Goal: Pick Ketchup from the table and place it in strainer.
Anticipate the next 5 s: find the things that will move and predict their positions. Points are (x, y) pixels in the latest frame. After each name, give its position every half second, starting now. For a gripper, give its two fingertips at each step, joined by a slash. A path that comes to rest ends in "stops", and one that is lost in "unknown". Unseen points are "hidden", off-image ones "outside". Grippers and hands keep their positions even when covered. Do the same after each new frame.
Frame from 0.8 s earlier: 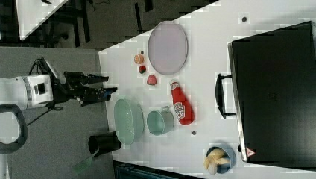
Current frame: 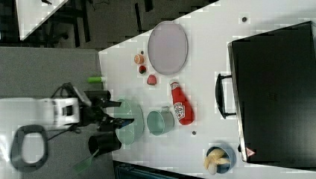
red ketchup bottle: (182, 104) (182, 104) (182, 104) (182, 104) (178, 104) (164, 101) (151, 99) (125, 104) (115, 110) (113, 115) (117, 117)
black robot gripper: (134, 120)/(121, 104) (152, 112)/(143, 104) (170, 105)/(163, 104) (182, 107)/(174, 106) (185, 109)/(176, 107) (171, 109)/(161, 108) (157, 108)/(146, 108) (134, 113)/(124, 112) (124, 118)/(115, 117) (121, 123)/(114, 122) (118, 120)/(109, 119)

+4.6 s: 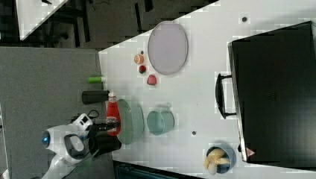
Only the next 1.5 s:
red ketchup bottle: (113, 116) (119, 117) (125, 117) (127, 118)
black robot gripper: (120, 124)/(114, 124) (117, 118)/(107, 117) (113, 112)/(100, 110) (110, 101)/(97, 92)

